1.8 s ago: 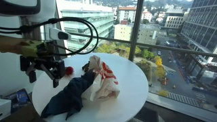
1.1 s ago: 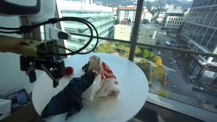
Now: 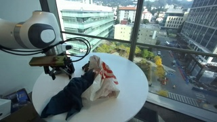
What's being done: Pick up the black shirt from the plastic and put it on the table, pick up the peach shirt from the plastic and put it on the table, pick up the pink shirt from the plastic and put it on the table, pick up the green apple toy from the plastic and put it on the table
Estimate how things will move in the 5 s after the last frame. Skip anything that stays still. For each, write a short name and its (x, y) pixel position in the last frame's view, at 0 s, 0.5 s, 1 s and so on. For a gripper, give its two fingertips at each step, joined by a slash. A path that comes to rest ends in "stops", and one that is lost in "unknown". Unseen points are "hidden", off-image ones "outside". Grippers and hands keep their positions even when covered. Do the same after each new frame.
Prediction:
black shirt: (69, 96) (69, 96) (69, 96) (69, 95) (66, 79) (61, 66) (62, 68) (63, 71) (65, 74) stops
gripper: (71, 78)/(56, 79) (79, 83)/(67, 84) (83, 88)/(74, 88) (78, 82)/(77, 82) (69, 60)/(68, 60) (56, 44)/(55, 45) (60, 49)/(59, 49) (62, 63)/(61, 64) (67, 66)/(62, 68) (82, 63)/(72, 65) (89, 69)/(79, 70)

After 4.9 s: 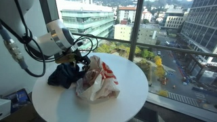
peach shirt: (92, 78) (92, 78) (92, 78) (92, 78) (92, 78) (93, 79) (96, 80) (97, 77) (91, 60) (69, 41) (56, 44)
white and red plastic bag: (99, 81) (99, 81) (99, 81) (99, 81) (99, 81) (100, 81) (102, 82) stops
gripper: (89, 68)/(80, 69) (87, 75)/(76, 75) (90, 74)/(81, 74) (90, 76)/(81, 76) (96, 75)/(87, 76) (97, 80)/(90, 80) (97, 82)/(95, 82) (96, 77)/(95, 77) (91, 55)/(90, 55) (65, 26)/(64, 26) (51, 32)/(50, 33)

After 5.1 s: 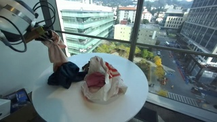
peach shirt: (56, 49) (61, 61) (63, 65) stops
pink shirt: (96, 81) (96, 81) (96, 81) (96, 81) (96, 81) (96, 81) (96, 81) (96, 82) (98, 82) (97, 81) (92, 73)
gripper: (53, 40)/(52, 41) (63, 53)/(60, 55) (84, 51)/(76, 54) (92, 70)/(81, 69) (90, 74)/(80, 72) (97, 76)/(87, 75) (104, 77)/(96, 75) (109, 80)/(101, 79) (107, 81)/(103, 80) (105, 80)/(104, 80) (98, 67)/(97, 66)

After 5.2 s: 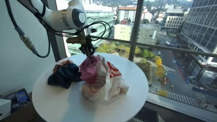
pink shirt: (90, 69) (72, 58) (68, 58) (71, 62) (74, 66) stops
gripper: (92, 59)/(91, 59) (77, 44)/(75, 44) (71, 45)/(68, 46) (80, 49)/(72, 50) (89, 66)/(78, 65) (99, 77)/(90, 74) (107, 78)/(100, 74) (110, 79)/(105, 75) (113, 79)/(108, 75) (113, 80)/(109, 76) (115, 80)/(110, 75)

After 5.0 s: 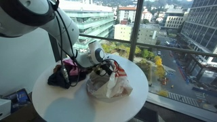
white and red plastic bag: (109, 80) (111, 80) (113, 79) stops
gripper: (115, 80)/(110, 75) (116, 80)/(113, 75) (119, 80)/(115, 75) (120, 80)/(117, 77) (118, 80)/(117, 79) (119, 81)/(116, 77) (120, 79)/(117, 75) (122, 78)/(119, 74) (122, 77)/(120, 75) (119, 75)/(116, 73) (113, 69)/(108, 67)

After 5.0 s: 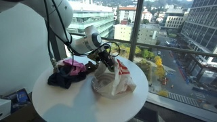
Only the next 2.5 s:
green apple toy: (112, 69) (98, 61) (74, 65) (67, 70) (70, 74) (74, 76)
gripper: (113, 69)/(108, 67) (100, 62)/(94, 60) (77, 67)/(69, 65) (70, 71)/(60, 70) (78, 73)/(67, 72) (87, 78)/(77, 77)

